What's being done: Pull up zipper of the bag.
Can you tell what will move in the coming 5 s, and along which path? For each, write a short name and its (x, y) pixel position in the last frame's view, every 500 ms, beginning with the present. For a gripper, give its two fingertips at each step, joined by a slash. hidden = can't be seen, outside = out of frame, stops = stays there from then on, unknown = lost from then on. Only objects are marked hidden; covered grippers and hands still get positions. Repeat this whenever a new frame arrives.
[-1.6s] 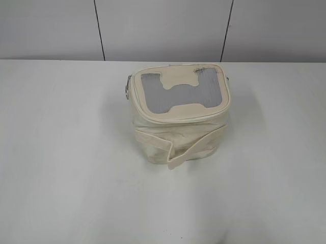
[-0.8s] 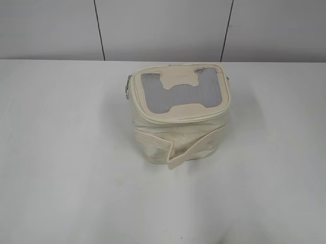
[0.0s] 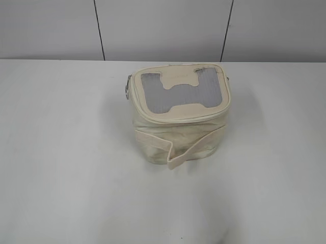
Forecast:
robot's left gripper: outside outside outside outside (35, 68)/(46, 68) (94, 78)/(102, 89) (118, 82)/(125, 98) (127, 88)/(131, 97) (121, 96)/(121, 96) (118, 89)/(124, 102) (122, 88)/(129, 104)
robot's right gripper: outside (226, 29)/(240, 20) (162, 53)/(168, 47) (161, 74)/(164, 71) stops

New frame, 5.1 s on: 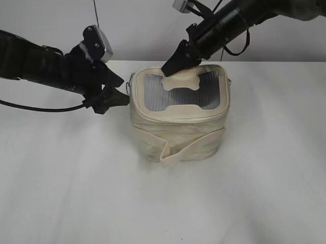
metal ring zipper pull: (129, 85) (131, 84) (132, 82) (129, 82) (128, 86) (126, 91) (127, 90) (128, 87) (129, 85) (123, 89) (115, 101)
robot's left gripper: (123, 84)/(130, 101) (131, 79)/(136, 94) (133, 82)/(137, 93) (126, 82)/(130, 92) (121, 97)/(123, 101) (118, 103)/(119, 104) (118, 96)/(128, 109) (121, 89)/(132, 99) (129, 90)/(130, 91) (120, 94)/(120, 94) (110, 107)/(110, 107)

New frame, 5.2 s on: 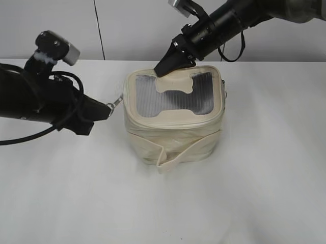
metal ring zipper pull: (113, 106) (137, 122) (160, 137) (162, 139) (161, 140) (162, 140) (163, 139) (166, 139) stops
robot's left gripper: (107, 114)/(107, 114) (122, 149)/(122, 149) (168, 153)/(169, 154) (146, 151)/(161, 167) (127, 70)/(141, 76) (178, 46)/(187, 51) (181, 72)/(184, 75) stops
robot's right gripper: (157, 70)/(158, 70) (156, 69)/(158, 69) (156, 69)/(157, 69) (173, 52)/(181, 59) (243, 57)/(252, 63) (243, 96)/(255, 100) (241, 96)/(253, 96) (230, 106)/(242, 105) (218, 109)/(231, 107) (215, 101)/(225, 98) (221, 98)/(221, 98)

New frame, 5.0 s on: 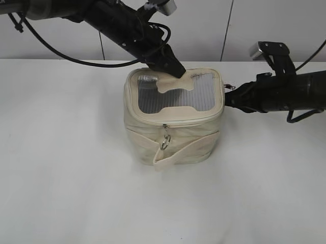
metal ring zipper pull: (230, 87) (234, 108) (193, 136) (178, 133) (180, 135) (173, 136) stops
robot's left gripper: (181, 74)/(182, 75) (182, 74)/(183, 75) (182, 72)/(182, 73) (181, 71)/(182, 72) (162, 48)/(169, 50) (104, 53)/(114, 57) outside outside stops
robot's right gripper: (223, 99)/(223, 99) (236, 128)/(236, 128) (188, 163)/(189, 163) (151, 150)/(152, 149) (174, 183)/(196, 171) (271, 155)/(295, 153) outside outside stops

